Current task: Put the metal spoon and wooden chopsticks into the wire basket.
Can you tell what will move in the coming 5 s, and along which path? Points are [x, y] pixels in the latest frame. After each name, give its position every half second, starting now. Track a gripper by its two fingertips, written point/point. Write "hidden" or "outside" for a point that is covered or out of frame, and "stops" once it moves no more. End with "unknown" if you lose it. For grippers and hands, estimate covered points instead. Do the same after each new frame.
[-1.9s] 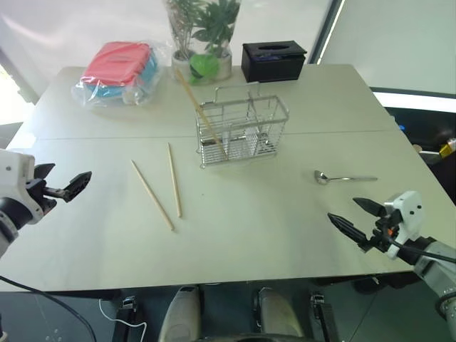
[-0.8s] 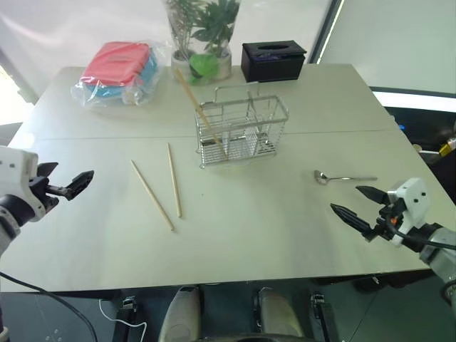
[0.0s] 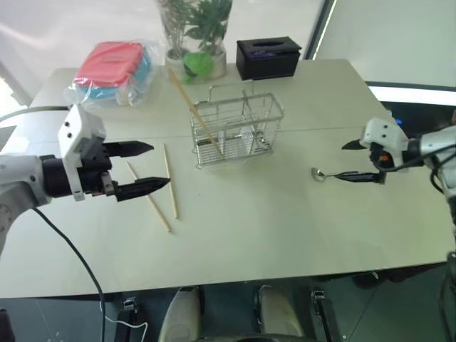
metal spoon: [341, 175] [340, 175] [339, 175] [327, 165] [298, 105] [272, 46] [256, 104] [262, 113] [256, 113] [258, 113] [261, 113]
left gripper: [154, 148]/[171, 180] [163, 166]/[175, 203] [165, 166]/[177, 204] [162, 154]/[176, 191] [160, 142]/[176, 177] [158, 133]/[176, 165] [155, 125]/[173, 159] [138, 111]/[161, 140] [114, 130]/[127, 126] [121, 150]/[138, 145] [128, 170]/[150, 163]
right gripper: [341, 148]/[333, 176] [337, 160]/[330, 184] [328, 170]/[326, 177] [312, 163]/[311, 167] [291, 96]/[290, 99] [274, 28]/[271, 31] [256, 88]/[254, 91] [287, 33]/[284, 51] [284, 127]/[271, 153] [286, 128]/[270, 151] [288, 130]/[269, 148]

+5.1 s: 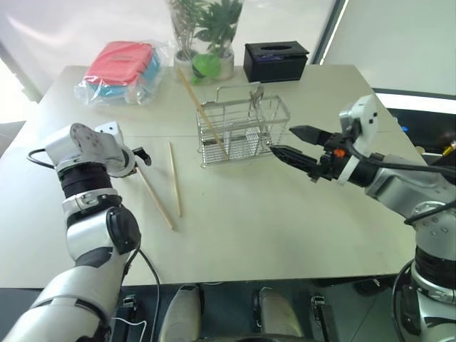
wooden chopstick: [153, 194] [146, 197] [138, 199] [98, 63] [191, 37] [217, 71] [202, 110] stops
wooden chopstick: [175, 180] [175, 180] [175, 180] [177, 178] [174, 179] [175, 178] [174, 179] [176, 178] [175, 178] [174, 178] [160, 139]
left gripper: [129, 170]/[150, 164] [126, 170]/[139, 166] [123, 169]/[128, 167] [61, 16]/[66, 14] [177, 0]/[182, 0] [212, 24]/[217, 24] [169, 4]/[201, 6] [108, 118]/[129, 116] [157, 153]/[178, 151] [169, 156]/[179, 155] [153, 111]/[158, 111]
right gripper: [289, 129]/[269, 148] [291, 129]/[272, 147] [294, 129]/[274, 146] [302, 150]/[283, 165] [307, 150]/[286, 162] [313, 148]/[291, 160] [313, 148]/[291, 159] [309, 145]/[286, 157] [302, 148]/[281, 159] [302, 151]/[281, 162] [302, 151]/[281, 163]

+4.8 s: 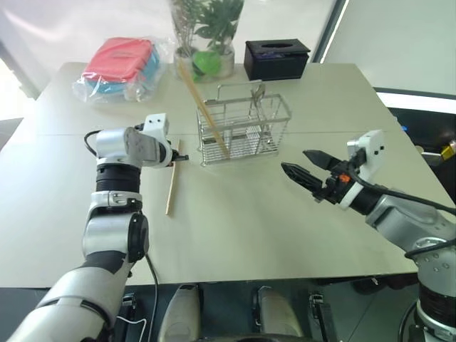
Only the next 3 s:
wooden chopstick: [174, 177] [138, 80] [164, 31] [200, 45] [213, 82] [213, 99] [207, 100]
left gripper: [174, 156]/[179, 156] [122, 45]/[128, 45] [152, 0]/[158, 0] [195, 9]/[201, 9] [200, 39]/[220, 41] [172, 54]/[201, 66] [136, 53]/[165, 77]
right gripper: [302, 152]/[281, 164] [302, 149]/[280, 162] [304, 150]/[283, 162] [308, 152]/[286, 163] [309, 153]/[287, 163] [317, 142]/[295, 154] [328, 128]/[305, 142]

